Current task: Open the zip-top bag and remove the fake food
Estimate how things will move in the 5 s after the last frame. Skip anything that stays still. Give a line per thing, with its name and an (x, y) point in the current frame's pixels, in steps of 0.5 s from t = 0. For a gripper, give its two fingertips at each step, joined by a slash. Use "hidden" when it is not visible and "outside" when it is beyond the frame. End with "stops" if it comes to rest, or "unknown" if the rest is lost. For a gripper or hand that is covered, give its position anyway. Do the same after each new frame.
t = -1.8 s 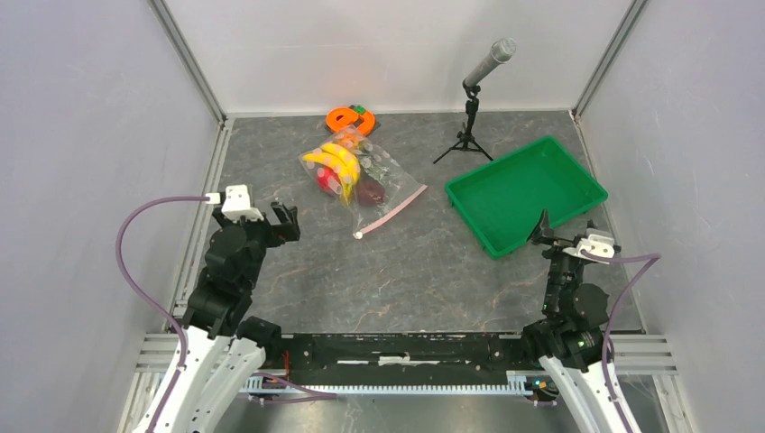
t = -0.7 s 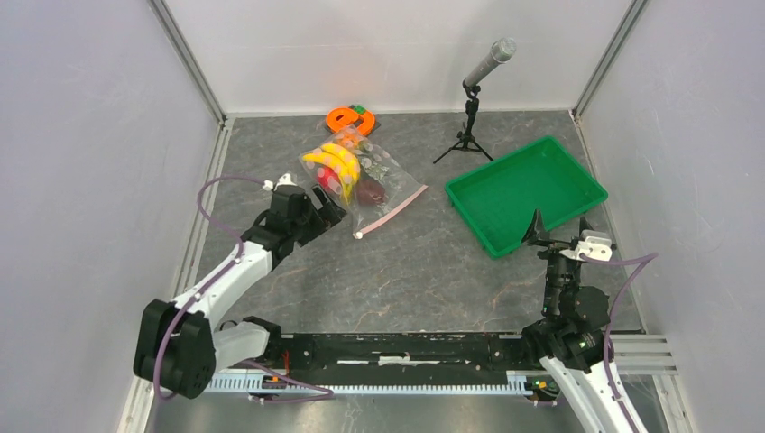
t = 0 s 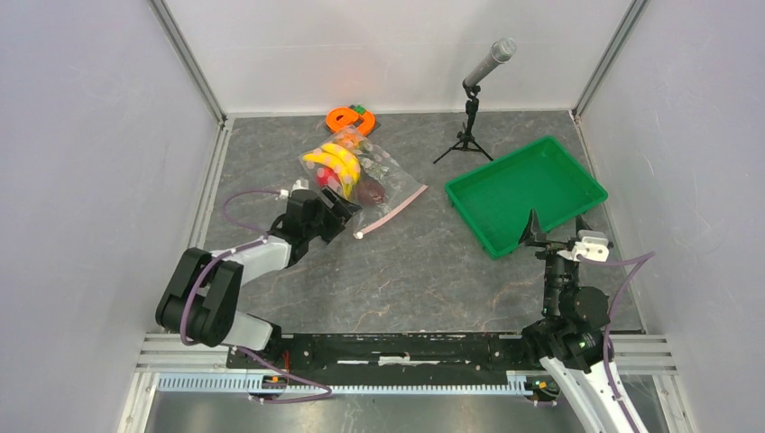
clear zip-top bag: (362, 182) (363, 184) (364, 189) (368, 197) (377, 208) (387, 215) stops
dark red fake fruit: (369, 191) (371, 194) (373, 199) (377, 207) (390, 218) (402, 223) stops
yellow fake bananas: (337, 166) (338, 169) (338, 175) (340, 186) (350, 198) (361, 206) (363, 208) stops
bright red fake fruit: (329, 179) (330, 183) (331, 190) (334, 201) (344, 214) (356, 223) (360, 225) stops
orange fake pineapple: (355, 146) (354, 149) (353, 155) (355, 163) (363, 173) (370, 181) stops
robot's left gripper: (345, 225)/(360, 208) (360, 221)/(364, 216) (362, 219)/(362, 219) (366, 234)/(366, 234) (384, 247)/(384, 247) (405, 251)/(405, 251) stops
robot's right gripper: (532, 208)/(574, 212) (525, 209)/(567, 210) (485, 214)/(522, 201) (441, 250)/(463, 238) (421, 270)/(436, 265) (409, 274)/(418, 271) (406, 272)/(414, 270) (400, 267)/(406, 263) stops

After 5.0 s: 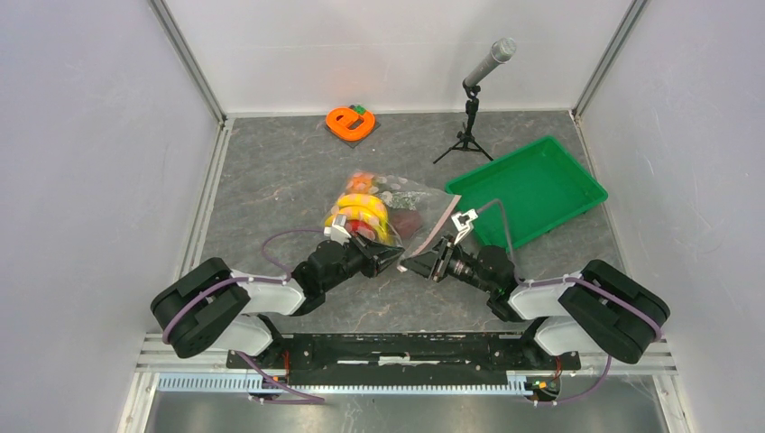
robot's left gripper: (404, 250)/(404, 250) (404, 252)/(404, 252) (401, 252)/(401, 252) (384, 265)/(398, 253) (381, 270)/(390, 262) (394, 263)/(399, 258) (398, 254)/(401, 250) (402, 252)/(402, 252) (391, 263)/(391, 263) (382, 272)/(391, 266) (399, 261)/(409, 254)

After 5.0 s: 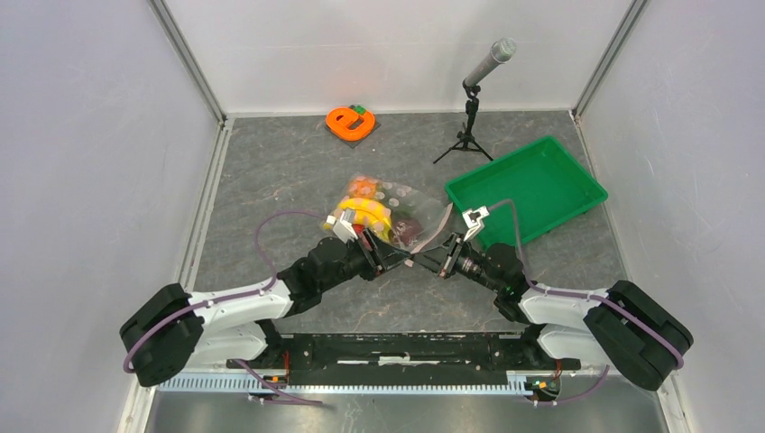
clear zip-top bag: (392, 218) (392, 218) (391, 218) (390, 218) (387, 220) (387, 226) (383, 232) (373, 234) (368, 234) stops
dark red fake fruit: (405, 228) (405, 228) (405, 227) (405, 226) (403, 229) (399, 236) (392, 245) (378, 250) (371, 251) stops
yellow fake bananas: (365, 218) (365, 218) (364, 218) (363, 219) (362, 221) (360, 223) (355, 224) (348, 221) stops
bright red fake fruit: (362, 236) (362, 236) (362, 236) (361, 236) hidden (354, 240) (348, 240) (339, 236) (334, 234) stops
robot's left gripper: (400, 260)/(409, 253) (401, 257)/(408, 252) (403, 254)/(409, 250) (407, 252)/(407, 252) (405, 259)/(405, 259) (396, 270)/(396, 270) (372, 273)/(372, 273) (347, 275)/(347, 275) (340, 271)/(340, 271) stops
robot's right gripper: (410, 256)/(411, 256) (410, 257)/(411, 257) (409, 257)/(410, 257) (410, 258)/(410, 258) (413, 257)/(414, 257) (417, 254)/(418, 254) (428, 244)/(429, 244) (436, 240)/(437, 240) (432, 234)/(433, 234) (427, 228)/(446, 219) (396, 270)/(406, 244)

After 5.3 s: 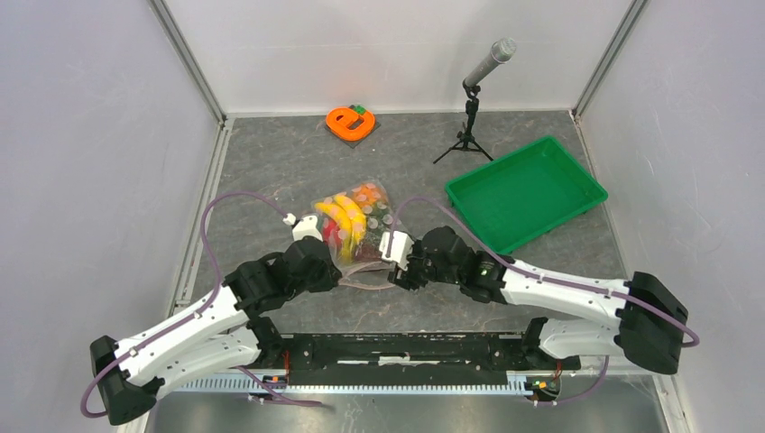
clear zip-top bag: (363, 237) (362, 234) (365, 232) (369, 229) (370, 228) (373, 229) (381, 229) (362, 209) (345, 201) (377, 237) (381, 239)
dark red fake fruit: (371, 252) (373, 253) (375, 249) (375, 247) (377, 238) (380, 233) (385, 237) (366, 220) (351, 212) (391, 250) hidden
yellow fake bananas: (344, 220) (343, 220) (344, 219) (348, 220) (349, 222) (351, 226) (356, 231) (343, 216) (333, 211) (360, 246) (363, 245)
bright red fake fruit: (333, 234) (333, 234) (335, 235) hidden hidden (344, 237) (347, 239) (334, 232) (325, 231) (349, 257) hidden
orange fake pineapple: (369, 201) (367, 198) (365, 196) (366, 194) (370, 199) (375, 206) (380, 210) (361, 198) (345, 195) (357, 207) (360, 208)
robot's left gripper: (339, 273)/(339, 273) (338, 271)/(343, 270) (326, 241)/(359, 251) (340, 221)/(370, 240) (361, 223)/(361, 223) (371, 217)/(371, 217) (378, 216)/(378, 216) (366, 187)/(366, 187) (323, 172)/(323, 172) (385, 248)/(385, 248) (404, 256)/(404, 256)
robot's right gripper: (391, 277)/(397, 254) (397, 249)/(397, 249) (387, 220)/(387, 220) (382, 215)/(382, 215) (381, 213)/(382, 211) (400, 219)/(423, 198) (410, 232)/(432, 224) (393, 225)/(393, 225) (361, 191)/(361, 191) (419, 249)/(421, 248) (418, 255)/(425, 246)

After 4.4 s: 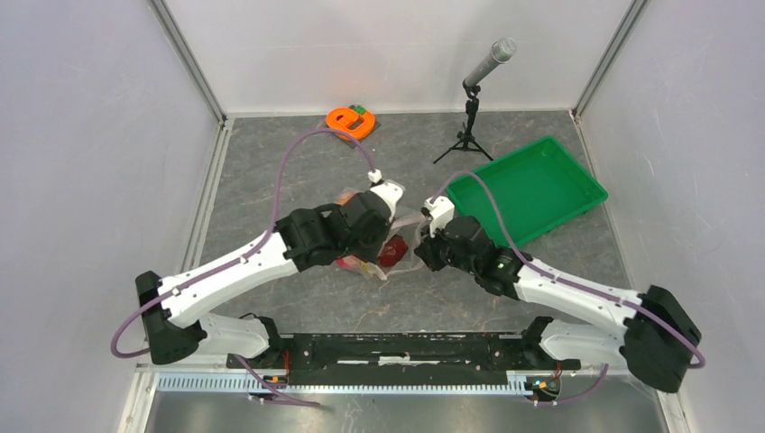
clear zip-top bag: (377, 237) (380, 239) (382, 240) (382, 240) (382, 241) (381, 242) (381, 242) (379, 242) (375, 241) (361, 237) (352, 234)
dark red fake fruit: (391, 250) hidden hidden hidden hidden hidden (409, 266) hidden hidden hidden (393, 257)
yellow fake bananas: (360, 246) (363, 245) (365, 244) (365, 244) (362, 242) (357, 237) (356, 237) (352, 236) (345, 235) (331, 228) (322, 223)
orange fake pineapple: (356, 207) (359, 208) (361, 208) (361, 208) (361, 208) (362, 208) (363, 208) (363, 208) (359, 207) (347, 202) (339, 199)
robot's left gripper: (379, 245)/(379, 245) (403, 256)/(403, 256) (404, 255)/(404, 255) (405, 255)/(405, 255) (408, 255)/(408, 255) (403, 262)/(403, 262) (397, 263)/(397, 263) (396, 264)/(396, 264) (392, 263)/(392, 263) (372, 250)/(372, 250) (365, 250)/(365, 250)
robot's right gripper: (416, 249)/(417, 249) (422, 251)/(430, 243) (405, 270)/(412, 258) (396, 273)/(406, 251) (387, 271)/(399, 244) (392, 269)/(405, 248) (401, 276)/(414, 253) (389, 273)/(400, 247) (386, 274)/(396, 250) (371, 260)/(382, 237) (387, 269)/(399, 246)

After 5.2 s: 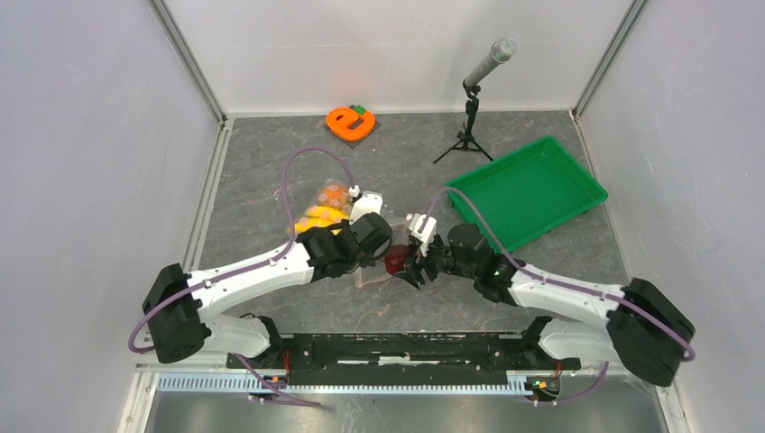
dark red fake fruit: (399, 258) (443, 224) (494, 196) (516, 180) stops
robot's left gripper: (364, 248)/(364, 248) (364, 249)/(364, 249) (368, 247)/(368, 247) (367, 248)/(367, 248) (367, 248)/(367, 248) (369, 251)/(369, 251) (369, 252)/(369, 252) (372, 251)/(372, 251) (379, 253)/(379, 253) (382, 257)/(382, 257) (393, 259)/(393, 259)
robot's right gripper: (396, 271)/(408, 248) (435, 238)/(455, 219) (490, 195)/(516, 196) (516, 172)/(539, 181) (518, 163)/(546, 173) (493, 175)/(520, 179) (439, 226)/(457, 219) (403, 252)/(415, 240) (374, 259)/(384, 247) (362, 256)/(373, 243) (353, 264)/(366, 249)

